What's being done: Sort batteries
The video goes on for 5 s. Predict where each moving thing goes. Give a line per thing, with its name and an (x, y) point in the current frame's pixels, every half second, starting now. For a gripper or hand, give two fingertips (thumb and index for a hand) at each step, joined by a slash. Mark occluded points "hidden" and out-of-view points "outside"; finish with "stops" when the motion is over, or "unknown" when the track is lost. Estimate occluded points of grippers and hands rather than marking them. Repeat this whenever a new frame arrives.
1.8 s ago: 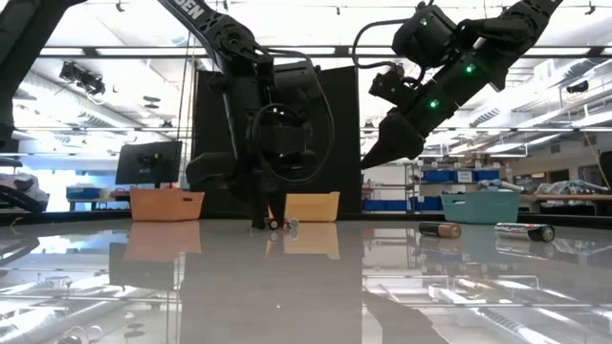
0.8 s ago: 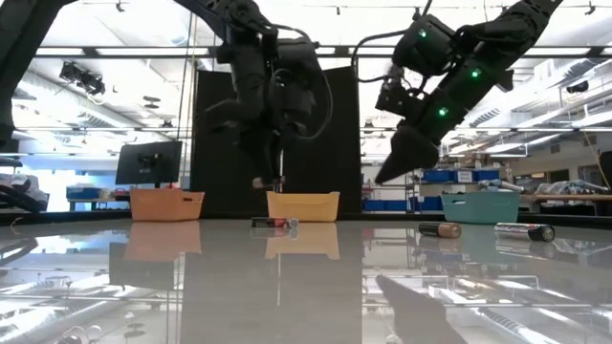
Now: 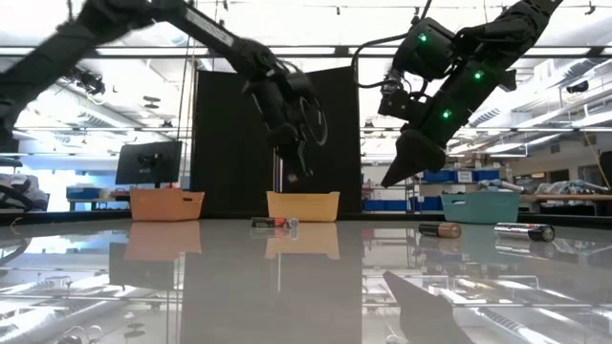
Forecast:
silver and black battery: (524, 231) (524, 231) (524, 231) (524, 231) (524, 231) (524, 231) (524, 231) (524, 231) (526, 231) (522, 228) (492, 214)
hand on the left: outside (55, 129)/(5, 94) (54, 106)/(11, 82) outside outside outside outside outside outside outside outside
robot's left gripper: (303, 174)/(303, 174) (299, 206)/(298, 207) (298, 208)/(297, 210) (300, 191)/(299, 192) (318, 172)/(318, 172) (293, 135)/(293, 135) (261, 119)/(261, 119) stops
robot's right gripper: (385, 185)/(385, 185) (385, 185)/(385, 185) (385, 185)/(385, 185) (384, 185)/(385, 184) (377, 179)/(378, 179) (371, 179)/(371, 179) (404, 189)/(405, 190) (475, 179)/(485, 186) (502, 208)/(521, 216) (511, 231)/(528, 238) (521, 237)/(526, 239)

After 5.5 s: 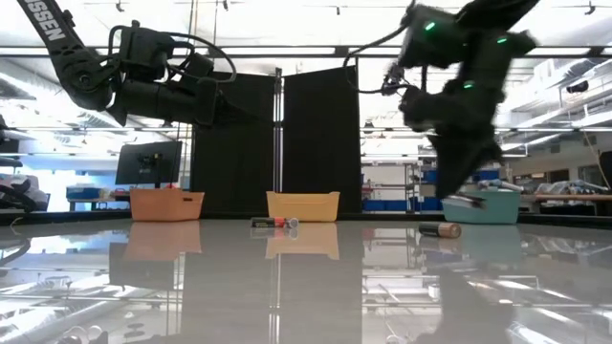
robot's left gripper: (259, 122)/(259, 122) (259, 123)/(259, 123) (259, 123)/(259, 123) (259, 123)/(259, 123) (259, 127)/(259, 127) (258, 133)/(259, 133) (265, 141)/(265, 141) (248, 167)/(248, 167) (244, 171)/(244, 171) (241, 176)/(241, 175) (245, 170)/(245, 169)
robot's right gripper: (445, 199)/(448, 200) (419, 164)/(422, 164) (458, 187)/(462, 187) (466, 196)/(470, 195) (457, 215)/(461, 214) (456, 197)/(464, 195) (418, 177)/(418, 177) (375, 164)/(375, 164) (359, 179)/(358, 179) (353, 166)/(352, 167) (352, 167)/(352, 167)

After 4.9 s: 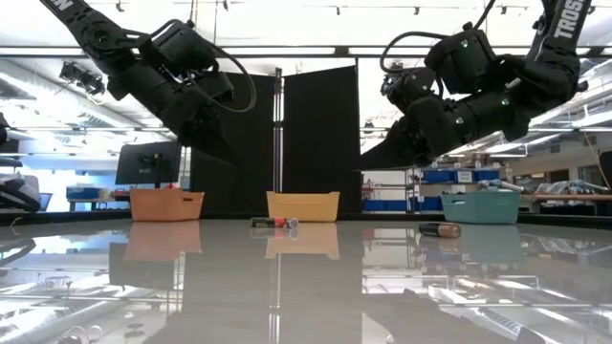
black and red battery: (269, 223) (269, 223) (269, 223) (269, 223) (269, 223) (269, 223) (267, 223) (243, 200) (206, 161) (181, 183) hidden
robot's left gripper: (246, 169)/(246, 169) (234, 174)/(233, 173) (231, 179)/(231, 177) (232, 182)/(232, 181) (260, 203)/(262, 201) (269, 227)/(272, 227) (267, 230)/(269, 230) (253, 206)/(253, 206) (207, 165)/(209, 166) (177, 189)/(180, 189) (180, 209)/(183, 209)

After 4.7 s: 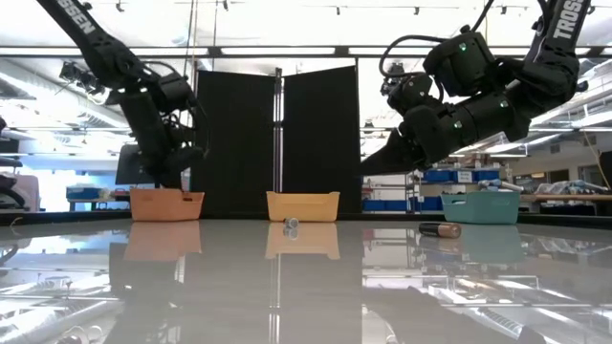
robot's left gripper: (179, 194)/(182, 195) (183, 210)/(186, 210) (183, 209)/(187, 209) (183, 207)/(190, 208) (193, 187)/(198, 188) (231, 154)/(232, 154) (273, 148)/(273, 148) (293, 133)/(293, 133) (297, 171)/(297, 171) stops
robot's right gripper: (354, 173)/(354, 173) (354, 173)/(354, 173) (354, 173)/(354, 173) (354, 173)/(354, 173) (354, 172)/(354, 172) (351, 166)/(351, 166) (368, 169)/(368, 169) (421, 188)/(422, 190) (421, 202)/(431, 209) (435, 223)/(450, 227) (441, 233)/(449, 234)

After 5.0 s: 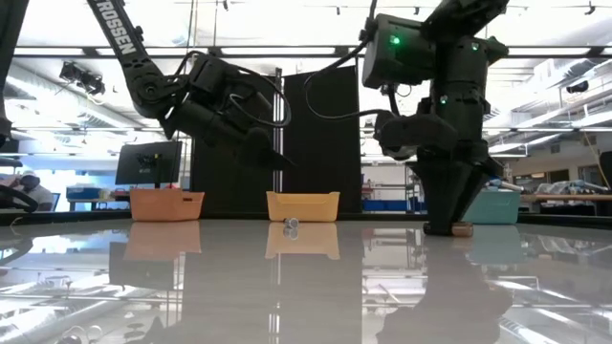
black and copper battery: (447, 229) (448, 228) (394, 171) (352, 173) (318, 175) hidden hidden hidden hidden hidden hidden
robot's left gripper: (296, 169)/(296, 169) (284, 165)/(284, 165) (267, 146)/(267, 146) (258, 144)/(258, 144) (259, 139)/(259, 139) (259, 139)/(259, 139) (259, 140)/(259, 140) (259, 140)/(259, 140) (260, 140)/(260, 140) (270, 147)/(270, 147) (282, 146)/(282, 146)
robot's right gripper: (441, 233)/(449, 234) (442, 232)/(445, 233) (396, 177)/(397, 176) (342, 159)/(344, 158) (313, 181)/(314, 180) (321, 201)/(322, 201) (320, 203)/(322, 202) (319, 202)/(322, 200) (307, 167)/(307, 167) (314, 154)/(314, 154) (355, 162)/(355, 162)

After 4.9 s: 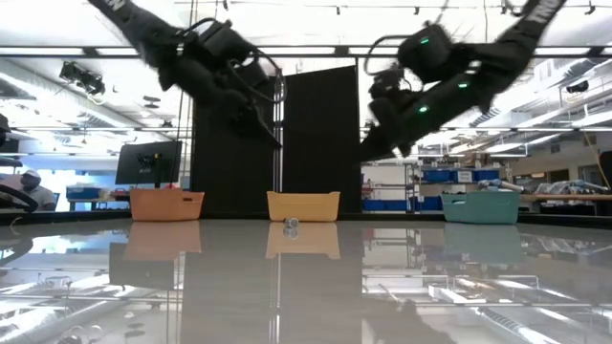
silver and black battery: (292, 224) (292, 224) (292, 224) (287, 224) (285, 223) (284, 223) (286, 224) (291, 223) (305, 220) (289, 196) (275, 187)
robot's left gripper: (282, 151)/(282, 151) (294, 172)/(294, 172) (294, 221)/(294, 221) (279, 227)/(279, 227) (278, 228)/(273, 229) (281, 215)/(283, 211) (278, 234)/(282, 234) (280, 235)/(280, 237) (294, 235)/(294, 236) (283, 208)/(284, 208) (284, 181)/(285, 180)
robot's right gripper: (346, 163)/(346, 163) (375, 156)/(375, 156) (377, 166)/(377, 166) (376, 165)/(376, 165) (376, 165)/(376, 165) (377, 167)/(377, 167) (377, 167)/(377, 167) (377, 167)/(377, 167) (381, 174)/(381, 174) (381, 173)/(381, 173) (359, 192)/(359, 192)

